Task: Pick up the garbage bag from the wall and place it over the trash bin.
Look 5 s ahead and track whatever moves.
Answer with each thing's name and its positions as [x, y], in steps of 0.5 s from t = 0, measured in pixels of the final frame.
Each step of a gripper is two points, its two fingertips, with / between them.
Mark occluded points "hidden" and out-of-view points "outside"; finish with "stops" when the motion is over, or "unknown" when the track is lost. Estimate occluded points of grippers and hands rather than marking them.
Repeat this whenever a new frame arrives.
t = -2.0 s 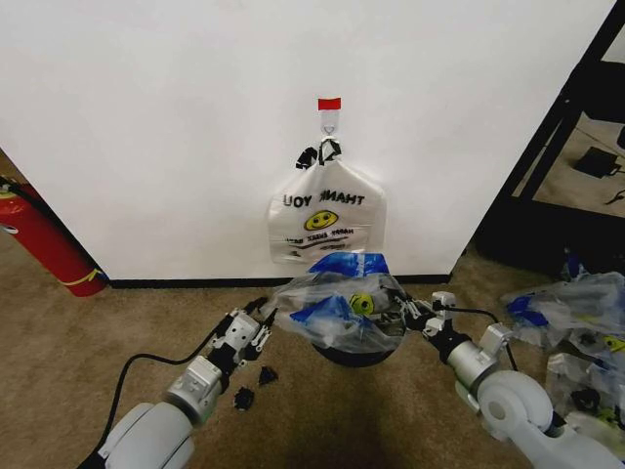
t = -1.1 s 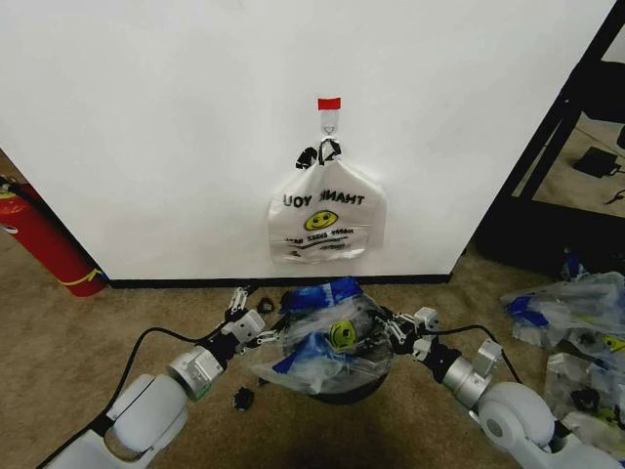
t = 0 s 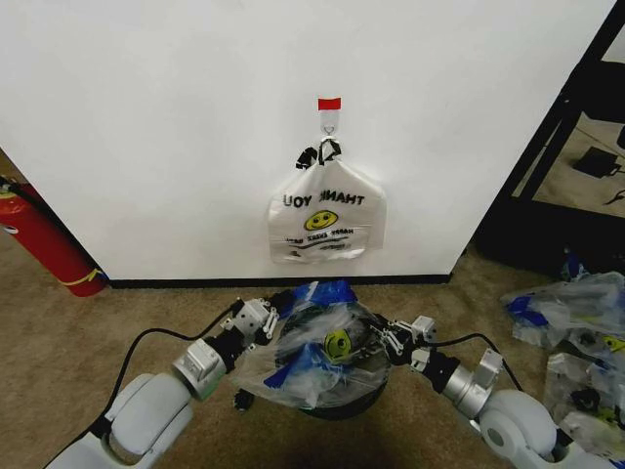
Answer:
clear smiley garbage bag with blue handles: [316, 348] [319, 343] [321, 340] [335, 328] [334, 325] [332, 323] [335, 320] [339, 318] [332, 317] [326, 312] [324, 311]
round red and black trash bin: [332, 361] [335, 357] [338, 353] [345, 339] [343, 337] [342, 334] [344, 325] [346, 316] [339, 308] [333, 310] [333, 301]
robot's left gripper: [286, 290]/[286, 291] [258, 293]/[258, 293] [268, 293]/[273, 297] [268, 284]/[294, 303] [288, 322]/[312, 346] [294, 330]/[300, 336] [315, 346]/[315, 347] [302, 364]/[302, 364] [297, 369]/[297, 369] [271, 346]/[271, 346] [268, 354]/[270, 372]
robot's right gripper: [364, 314]/[364, 314] [365, 317]/[365, 318] [371, 309]/[370, 310] [384, 307]/[384, 307] [379, 302]/[378, 302] [377, 299]/[376, 299] [382, 292]/[381, 292] [387, 288]/[387, 288] [383, 286]/[382, 286] [379, 291]/[379, 291] [379, 284]/[379, 283]

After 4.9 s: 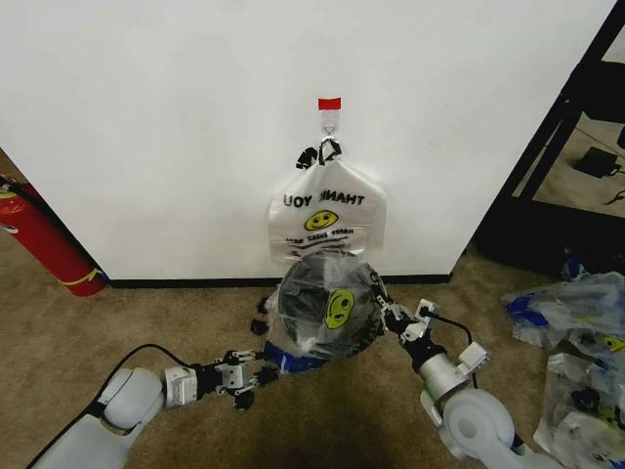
clear smiley garbage bag with blue handles: [322, 314] [332, 300] [334, 310] [305, 313] [286, 323] [273, 343] [265, 360] [268, 358] [271, 354] [274, 345] [269, 351]
round red and black trash bin: [330, 304] [344, 290] [338, 305] [307, 311] [288, 323] [275, 342] [267, 359] [269, 357] [271, 353] [275, 342] [270, 348]
robot's left gripper: [274, 354]/[276, 367] [260, 345]/[265, 382] [275, 273]/[303, 295] [291, 311]/[302, 314] [289, 314]/[289, 315] [274, 314]/[274, 314] [263, 312]/[263, 312] [281, 323]/[281, 323] [268, 312]/[268, 313] [277, 334]/[277, 334] [302, 333]/[302, 333]
robot's right gripper: [375, 288]/[375, 288] [389, 277]/[388, 277] [382, 287]/[381, 287] [350, 287]/[350, 288] [336, 294]/[335, 294] [311, 316]/[310, 316] [312, 329]/[311, 329] [312, 323]/[312, 324] [313, 322]/[312, 323] [316, 314]/[316, 314] [311, 315]/[310, 316]

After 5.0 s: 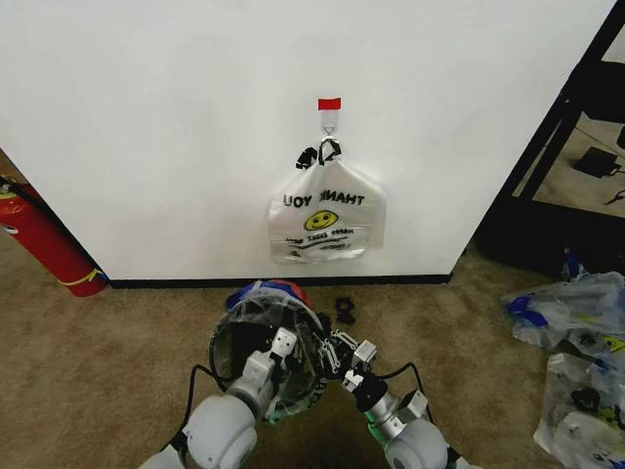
clear smiley garbage bag with blue handles: [269, 351] [269, 353] [274, 345] [306, 325] [314, 308] [310, 302] [311, 302] [317, 303] [318, 304] [322, 305] [326, 317]
round red and black trash bin: [270, 348] [270, 349] [275, 343] [311, 317] [323, 297] [315, 295] [315, 295] [320, 296] [323, 298] [326, 300] [328, 313]
robot's left gripper: [302, 333]/[302, 333] [278, 317]/[279, 317] [295, 327]/[295, 327] [241, 284]/[250, 288] [260, 337]/[287, 351] [269, 341]/[274, 344] [292, 344]/[292, 344] [306, 332]/[316, 351] [269, 317]/[290, 349] [287, 329]/[303, 369] [270, 319]/[288, 360]
robot's right gripper: [311, 315]/[310, 316] [310, 320]/[309, 320] [317, 311]/[316, 312] [363, 292]/[363, 292] [371, 282]/[370, 282] [366, 277]/[366, 277] [365, 276]/[365, 275] [367, 275]/[367, 275] [371, 284]/[370, 284] stops

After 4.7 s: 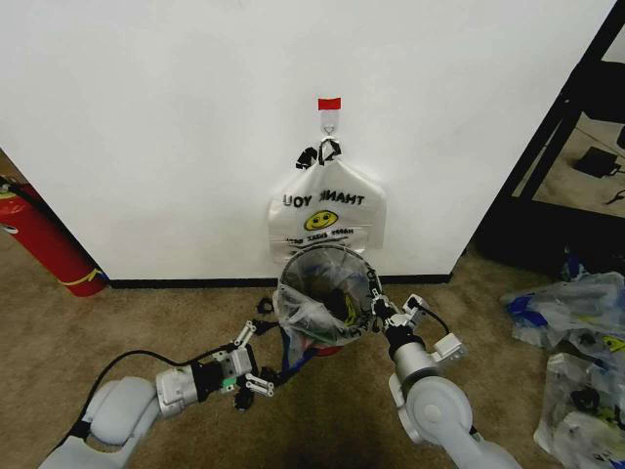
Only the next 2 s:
clear smiley garbage bag with blue handles: [324, 306] [326, 324] [328, 343] [334, 348] [336, 348]
round red and black trash bin: [327, 300] [329, 322] [331, 342] [337, 345] [338, 344]
robot's left gripper: [280, 325]/[296, 368] [264, 319]/[284, 356] [233, 306]/[261, 331] [241, 305]/[268, 332] [240, 292]/[270, 317]
robot's right gripper: [374, 283]/[374, 283] [373, 289]/[373, 289] [375, 317]/[374, 316] [383, 336]/[368, 328] [401, 318]/[371, 310]

